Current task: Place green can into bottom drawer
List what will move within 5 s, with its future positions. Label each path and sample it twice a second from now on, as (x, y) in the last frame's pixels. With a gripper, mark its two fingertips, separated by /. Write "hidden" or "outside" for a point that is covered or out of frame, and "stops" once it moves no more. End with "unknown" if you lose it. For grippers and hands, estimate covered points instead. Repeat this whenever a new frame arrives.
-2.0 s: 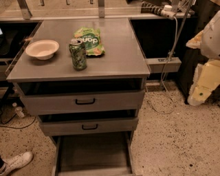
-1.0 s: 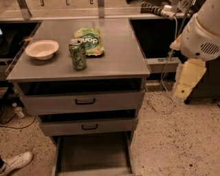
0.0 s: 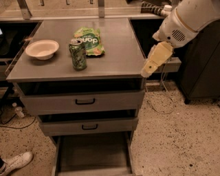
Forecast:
robot gripper: (144, 75)/(144, 67) (140, 75)/(140, 67) (124, 71)/(125, 63) (108, 67)/(109, 59) (98, 67)/(99, 58) (95, 67)/(96, 58) (83, 63)/(85, 54) (80, 65)/(82, 55) (76, 66)/(79, 56) (73, 68)/(76, 57) (70, 69)/(74, 58)

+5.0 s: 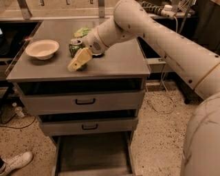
green can: (78, 55) (74, 54) (71, 53) (69, 53) (70, 53) (70, 53) (75, 52) (86, 59) (96, 76) (98, 83) (98, 101)
robot gripper: (70, 69)/(74, 58) (66, 69)/(69, 58) (62, 67)/(65, 56) (60, 64)/(64, 53) (61, 61)/(66, 51) (61, 59)/(68, 49) (66, 56)/(73, 46) (76, 65)/(83, 54) (85, 81)/(91, 68) (86, 88)/(92, 75) (86, 106)/(93, 92)

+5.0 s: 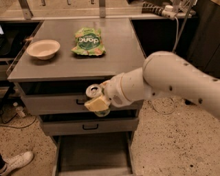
green can: (98, 101) (97, 120) (97, 124) (92, 141) (90, 146) (91, 146) (91, 148) (93, 151) (92, 153) (93, 156) (93, 158)
robot gripper: (86, 106)/(93, 92) (86, 124)/(93, 111) (86, 127)/(93, 114) (82, 143)/(89, 131) (81, 148)/(88, 137) (81, 147)/(89, 138) (83, 148)/(91, 139) (84, 150)/(93, 142) (84, 152)/(93, 144) (86, 155)/(95, 148) (86, 157)/(96, 150)

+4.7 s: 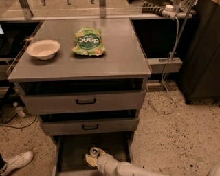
robot gripper: (86, 156)/(96, 149) (86, 157)/(96, 151) (86, 157)/(97, 152) (87, 156)/(99, 152) (88, 154)/(99, 150) (88, 153)/(99, 149) (88, 153)/(99, 149) (88, 153)/(99, 149) (88, 153)/(99, 149) (87, 153)/(101, 149) (83, 156)/(105, 149)

